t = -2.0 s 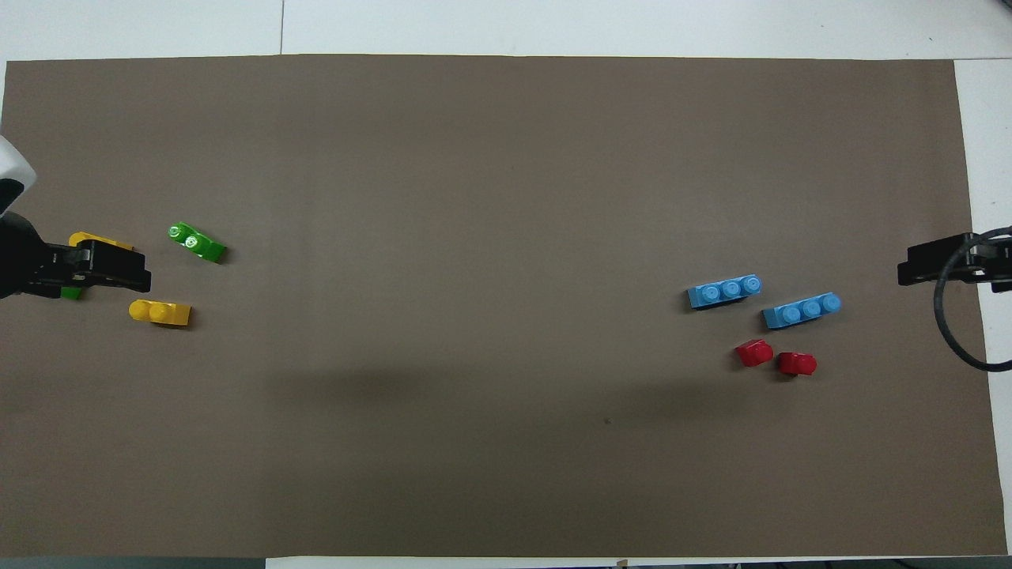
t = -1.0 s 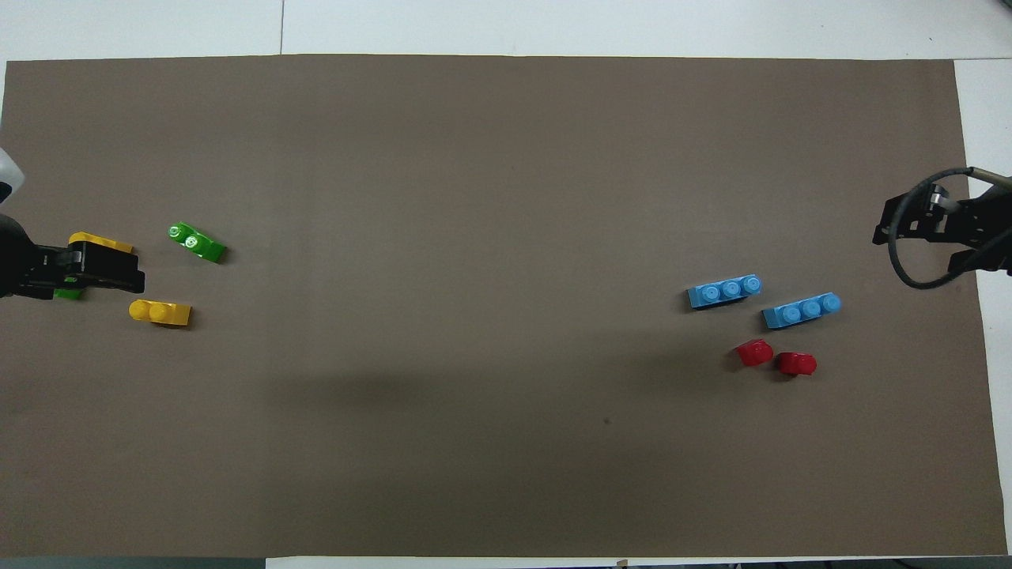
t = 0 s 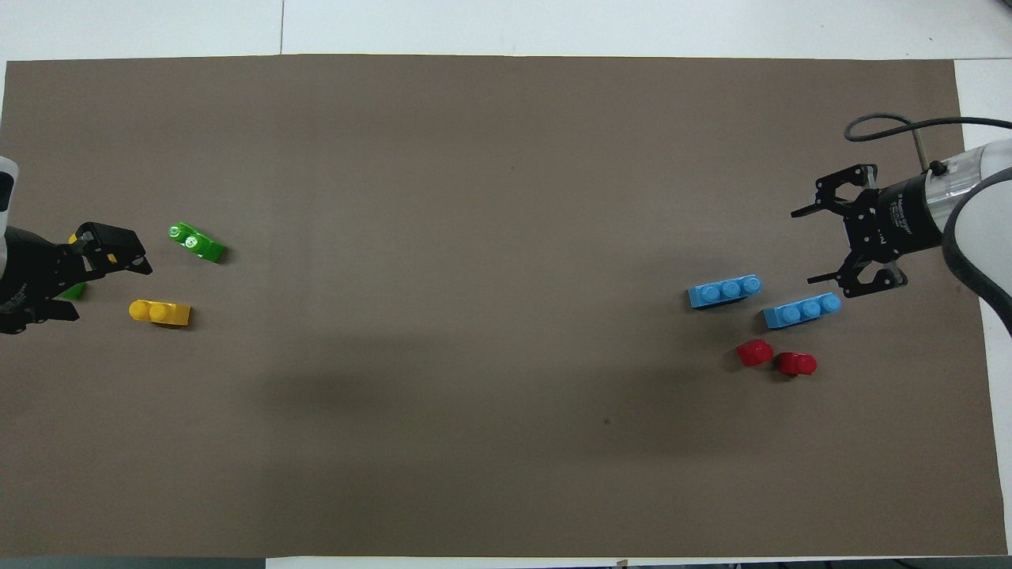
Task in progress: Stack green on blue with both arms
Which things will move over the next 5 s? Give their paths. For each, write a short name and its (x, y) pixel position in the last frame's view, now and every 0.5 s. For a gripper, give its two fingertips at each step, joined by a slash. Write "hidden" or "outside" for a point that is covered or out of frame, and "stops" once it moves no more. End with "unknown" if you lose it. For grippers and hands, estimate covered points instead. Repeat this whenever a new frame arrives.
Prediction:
long blue toy brick: (723, 292) (723, 292) (723, 292) (723, 292) (723, 292) (723, 292) (723, 292) (723, 290) (714, 280) (678, 266) (619, 278)
robot's left gripper: (139, 265)/(70, 308) (163, 238)/(116, 291) (160, 219)/(126, 272) (171, 210)/(139, 261) (181, 203)/(153, 252) (192, 210)/(166, 259) (191, 212)/(170, 252) (189, 223)/(180, 241) (190, 220)/(180, 238) (176, 227)/(165, 247) (200, 238)/(192, 261)
robot's right gripper: (810, 277)/(795, 217) (788, 295)/(773, 239) (774, 298)/(761, 243) (768, 302)/(753, 250) (758, 304)/(743, 254) (755, 310)/(740, 261) (750, 307)/(738, 263) (743, 296)/(737, 274) (736, 283)/(732, 262) (656, 277)/(650, 254) (558, 300)/(555, 277)

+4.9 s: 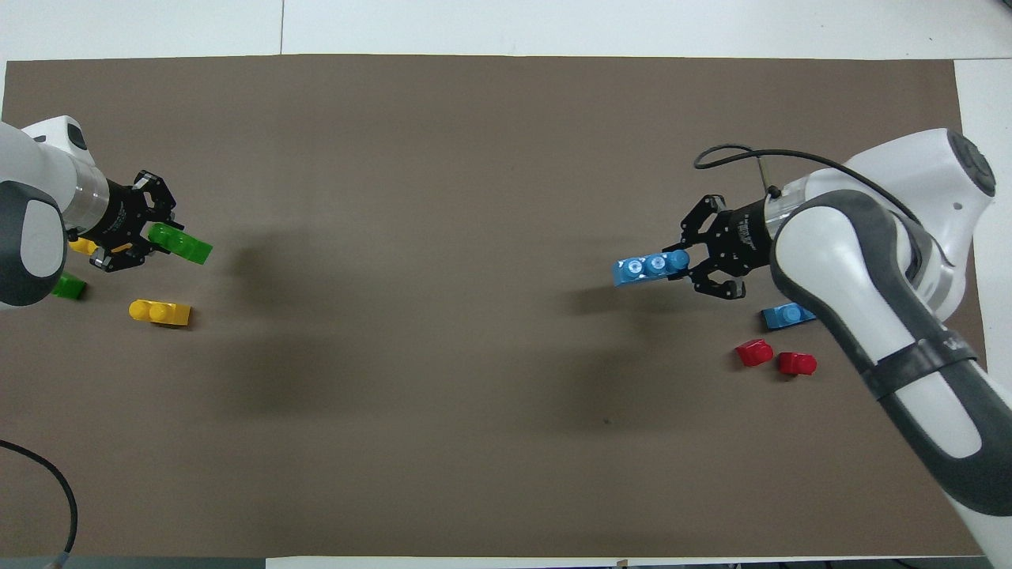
green toy brick: (180, 243) (248, 252) (302, 266) (358, 294) (410, 329) (435, 346) (442, 349) stops
long blue toy brick: (652, 269) (527, 305) (467, 324) (460, 337) stops
robot's left gripper: (192, 236)/(183, 258) (235, 238)/(232, 263) (312, 264)/(312, 289) (351, 286)/(350, 311) (391, 314)/(390, 338) (417, 329)/(415, 352) (425, 332)/(423, 354) (428, 333)/(426, 355) (430, 330)/(428, 352) (433, 331)/(432, 352) (431, 312)/(427, 366)
robot's right gripper: (585, 293)/(581, 269) (513, 321)/(513, 298) (484, 339)/(484, 316) (474, 355)/(474, 334) stops

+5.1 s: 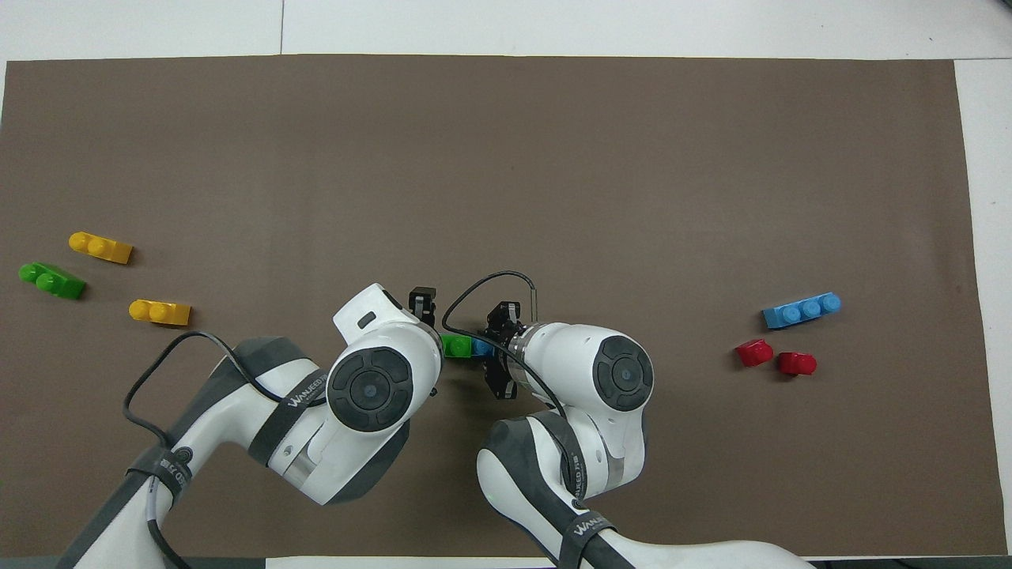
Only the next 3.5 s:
robot's left gripper: (425, 306)/(420, 364) (359, 271)/(348, 331) (302, 258)/(276, 315) (225, 254)/(173, 300) (175, 255)/(103, 277) (153, 267)/(73, 279) (132, 274)/(48, 280) (129, 253)/(47, 259)
robot's right gripper: (481, 354)/(481, 334) (489, 371)/(491, 318) (538, 350)/(536, 293) (635, 333)/(606, 279) (746, 301)/(692, 266) (864, 278)/(790, 263) (931, 285)/(844, 274) (960, 297)/(870, 284)

